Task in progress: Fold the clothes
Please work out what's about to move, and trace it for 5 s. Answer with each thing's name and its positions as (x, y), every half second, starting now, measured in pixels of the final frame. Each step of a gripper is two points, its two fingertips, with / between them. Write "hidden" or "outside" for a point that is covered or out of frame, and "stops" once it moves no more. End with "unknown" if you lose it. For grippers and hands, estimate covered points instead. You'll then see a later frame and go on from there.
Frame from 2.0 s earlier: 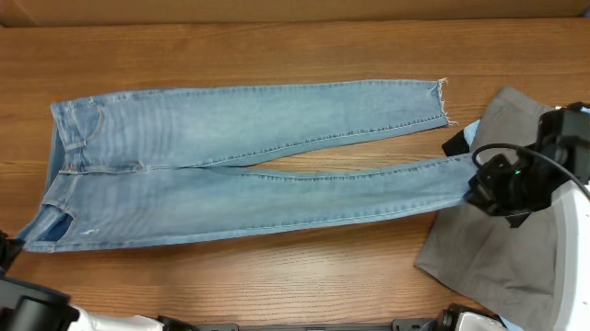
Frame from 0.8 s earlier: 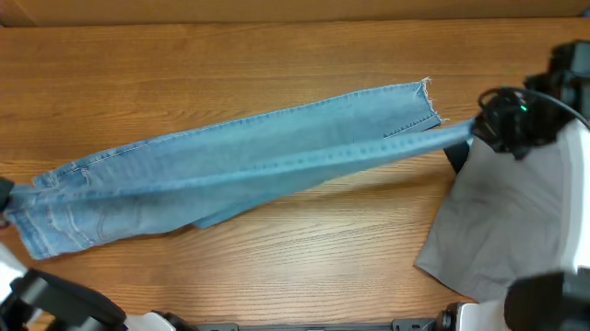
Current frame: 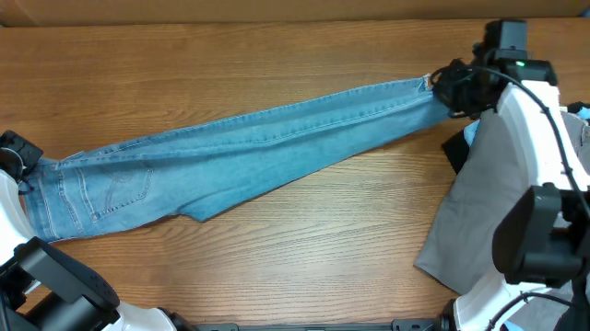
robot's left gripper: (19, 163)/(19, 162) (19, 163)/(19, 163) (19, 165)/(20, 164) (16, 171)/(25, 160) (17, 192)/(37, 170) outside/(8, 193) (28, 216)/(43, 192) (39, 208)/(39, 208) (32, 215)/(32, 215) stops
robot's right gripper: (436, 94)/(436, 95) (426, 92)/(431, 96) (414, 89)/(436, 105) (406, 102)/(425, 116) (405, 108)/(425, 121) (406, 121)/(429, 135) (407, 123)/(437, 140) (410, 117)/(436, 132) (410, 117)/(437, 132) (412, 108)/(433, 116) (417, 112)/(417, 112)

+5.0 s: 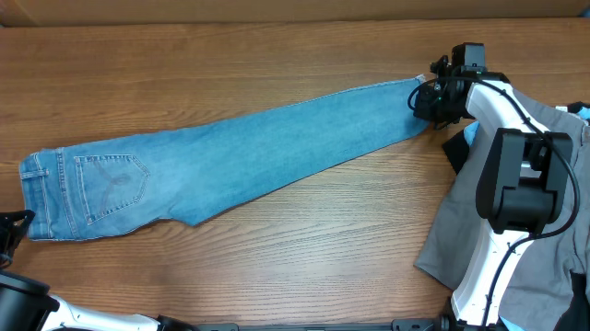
blue jeans: (217, 159) (219, 164) (227, 170) (236, 167) (236, 167) (236, 167) (238, 168) (237, 168) (238, 168) (236, 170) (231, 175)
robot's left gripper: (32, 214)/(32, 214) (25, 225)/(25, 225) (10, 260)/(16, 240) (6, 201)/(12, 182) (37, 165)/(59, 152) (44, 173)/(63, 164) (61, 171)/(61, 171) (36, 189)/(56, 165) (50, 201)/(63, 180) (63, 183)/(63, 183) (42, 200)/(42, 200)
robot's right gripper: (417, 112)/(417, 112) (423, 111)/(423, 111) (433, 112)/(433, 112) (431, 108)/(446, 118) (440, 87)/(458, 99) (415, 92)/(434, 101) stops

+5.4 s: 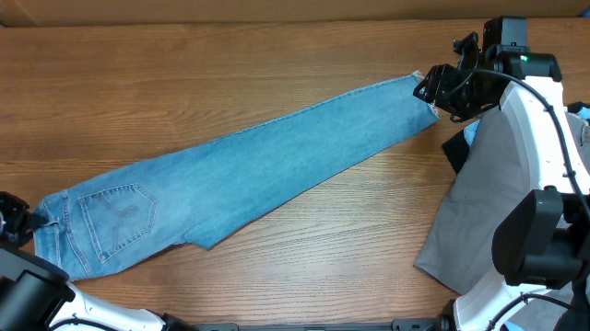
blue jeans: (228, 178) (228, 178) (228, 178) (228, 178) (228, 178) (231, 176) (253, 157) (270, 150) (270, 150) (271, 150) (281, 152)
robot's left gripper: (43, 228)/(46, 222) (45, 250)/(54, 231) outside (80, 185)/(80, 184) (85, 237)/(87, 235) (86, 231)/(89, 227) (124, 179)/(135, 169) (141, 173)/(153, 165) (136, 171)/(148, 163) (134, 163)/(145, 154) (132, 160)/(144, 151)
robot's right gripper: (414, 94)/(434, 102) (413, 93)/(435, 103) (413, 94)/(435, 104) (386, 134)/(409, 144) (384, 131)/(406, 139) (397, 135)/(398, 135) (433, 126)/(443, 135) (344, 147)/(360, 152) (260, 200)/(278, 202) (247, 208)/(263, 214) (250, 207)/(251, 207)

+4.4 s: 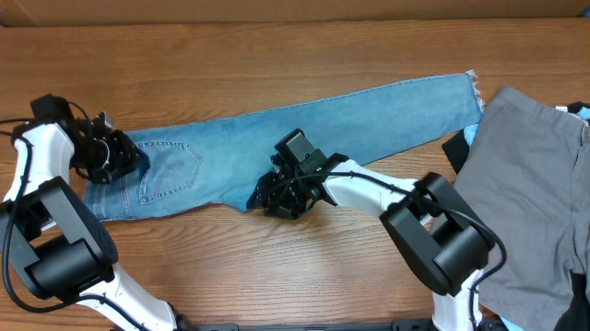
blue jeans: (270, 150) (280, 152) (290, 154) (291, 154) (288, 154) (288, 154) (291, 160) (294, 163) (295, 164) (301, 167) (301, 167)
robot's left gripper: (136, 166)/(147, 158) (132, 160)/(144, 151) (132, 161)/(144, 152) (129, 161)/(142, 152) (91, 170)/(94, 167) (96, 180)/(96, 180) (104, 186)/(104, 186) (106, 185)/(106, 185) (117, 185)/(118, 182) (124, 195)/(126, 193) (107, 191)/(110, 187)
robot's right gripper: (248, 207)/(265, 213) (248, 204)/(248, 205) (280, 215)/(280, 215) (264, 211)/(288, 217) (271, 213)/(271, 213) (271, 213)/(271, 213) (275, 218)/(275, 219) (278, 222)/(292, 227) (278, 224)/(285, 226) (277, 217)/(285, 220) (280, 215)/(288, 217)

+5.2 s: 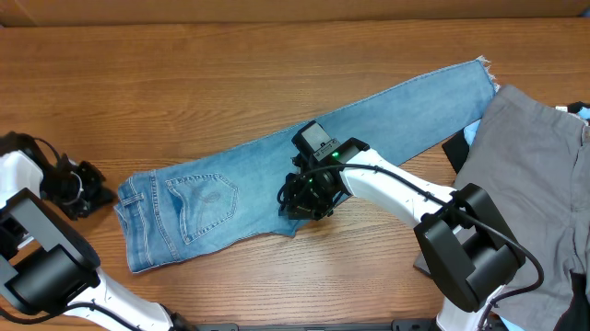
blue jeans: (301, 167) (302, 169) (303, 169) (303, 169) (303, 169) (303, 169) (303, 169) (303, 169) (307, 171) (313, 173) (318, 175)
robot's left gripper: (113, 199)/(116, 196) (115, 204)/(117, 202) (101, 195)/(107, 186) (123, 213)/(124, 211) (119, 210)/(120, 209) (119, 210)/(119, 209) (118, 210)/(119, 209) (118, 210)/(119, 209) (119, 209)/(119, 209) (118, 209)/(119, 208) (141, 186)/(148, 176)
robot's right gripper: (280, 215)/(289, 217) (279, 216)/(292, 219) (280, 215)/(293, 219) (280, 215)/(294, 218) (279, 217)/(300, 223) (280, 230)/(300, 237) (285, 223)/(304, 230) (287, 220)/(304, 227) (307, 230)/(307, 230) (316, 223)/(327, 227) (307, 194)/(327, 200)

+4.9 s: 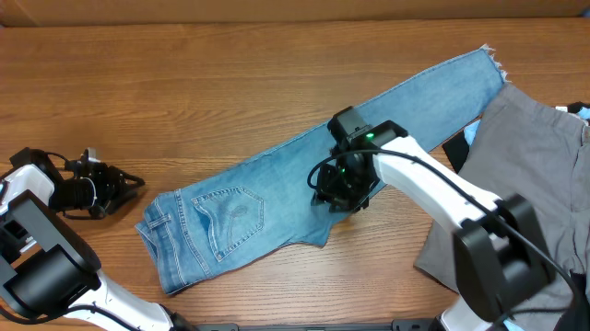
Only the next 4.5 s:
blue jeans: (318, 175) (318, 175) (317, 172) (314, 166) (311, 161) (304, 151) stops
robot's left gripper: (138, 191)/(144, 181) (158, 186)/(162, 180) (126, 159)/(133, 155) (167, 219)/(167, 219) (158, 218)/(161, 215) (125, 146)/(145, 134) (107, 140)/(137, 126) (135, 162)/(154, 152) (104, 185)/(140, 159) (131, 207)/(144, 197)
robot's right gripper: (312, 204)/(329, 209) (299, 180)/(322, 186) (296, 176)/(320, 181) (297, 177)/(320, 182) (298, 177)/(320, 182) (293, 168)/(316, 173) (290, 164)/(315, 169) (292, 163)/(317, 168) (330, 139)/(353, 148) (371, 127)/(392, 140)

